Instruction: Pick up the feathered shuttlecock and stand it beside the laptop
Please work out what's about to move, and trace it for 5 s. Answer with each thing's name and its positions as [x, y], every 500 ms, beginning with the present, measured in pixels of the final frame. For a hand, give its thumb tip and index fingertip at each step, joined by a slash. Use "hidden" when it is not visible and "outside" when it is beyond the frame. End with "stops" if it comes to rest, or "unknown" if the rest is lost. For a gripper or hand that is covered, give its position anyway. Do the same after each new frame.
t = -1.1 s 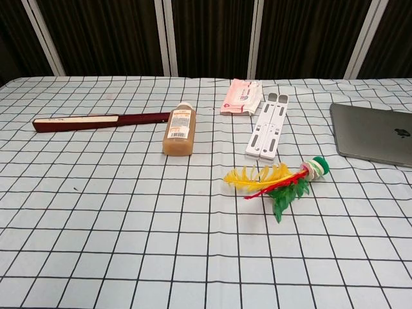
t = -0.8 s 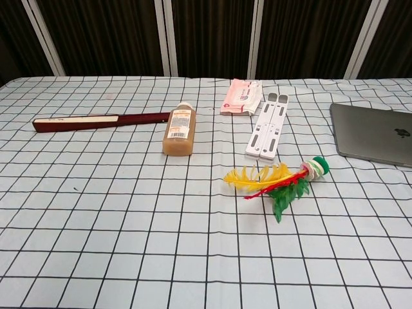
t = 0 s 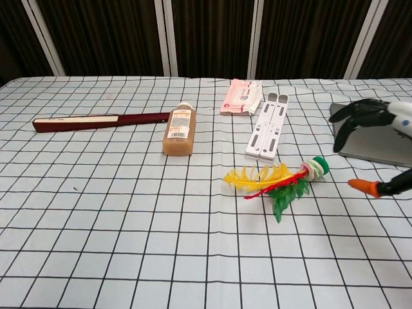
colorful feathered shuttlecock: [281, 182] [281, 182] [281, 182] [281, 182] [282, 183] [297, 162] [323, 143] [338, 145] [339, 141] [343, 135] [343, 135]
five-fingered robot hand: [349, 182]/[336, 151] [279, 192]/[275, 171] [264, 200]/[262, 184] [252, 199]/[252, 189] [257, 185]/[254, 185] [292, 137]/[288, 137] [344, 100]/[340, 98] [357, 93]/[354, 91] [368, 99]/[363, 71] [377, 92]/[371, 28] outside

